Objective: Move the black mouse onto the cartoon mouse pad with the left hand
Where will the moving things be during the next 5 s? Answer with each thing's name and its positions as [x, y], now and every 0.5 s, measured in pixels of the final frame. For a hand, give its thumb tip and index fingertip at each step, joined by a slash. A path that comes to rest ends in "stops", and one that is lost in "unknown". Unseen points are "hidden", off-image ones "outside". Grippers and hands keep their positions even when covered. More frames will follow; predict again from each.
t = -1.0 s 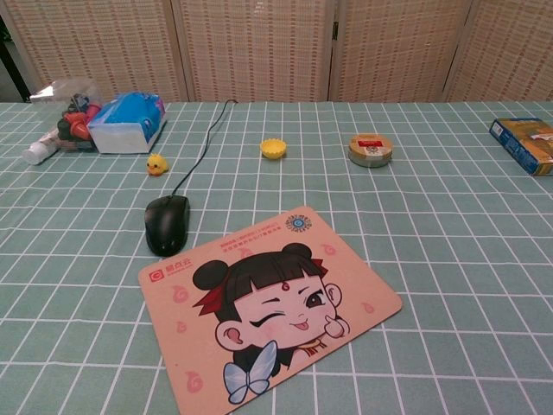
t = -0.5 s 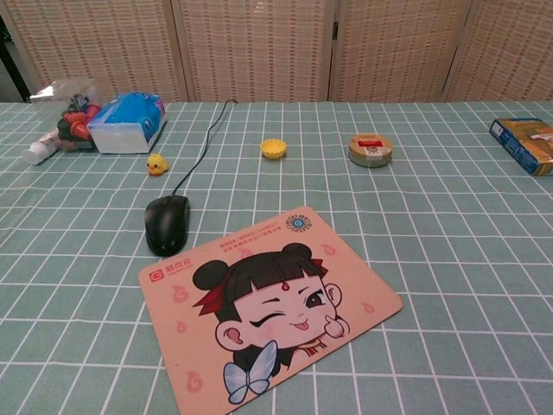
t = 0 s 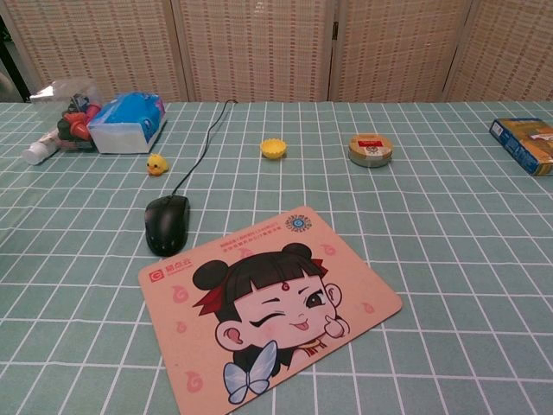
black wired mouse: [167, 226] [167, 226] [167, 226] [167, 226] [167, 226] [167, 226] [167, 226] [162, 227] [168, 231] [181, 239] [202, 255]
left robot hand: outside [31, 183]/[103, 126] [73, 204]/[153, 158] [105, 212]/[181, 181] [115, 216]/[193, 192] [124, 221]/[203, 201] [129, 227]/[197, 210] [135, 233]/[184, 218] [142, 238]/[189, 222] [153, 247]/[202, 230] [173, 265]/[225, 246]

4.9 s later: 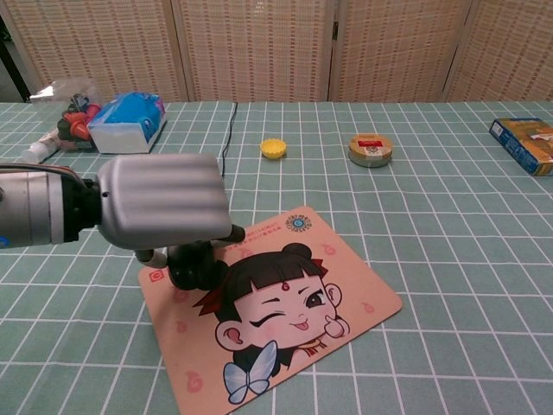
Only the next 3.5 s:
black wired mouse: [194, 252] [231, 266] [253, 282] [257, 285] stops
left robot hand: [166, 261]/[218, 243] [203, 278]/[256, 258] [220, 292]/[282, 272] [199, 287]/[283, 260] [126, 248]/[202, 203] [37, 216]/[84, 157] outside outside

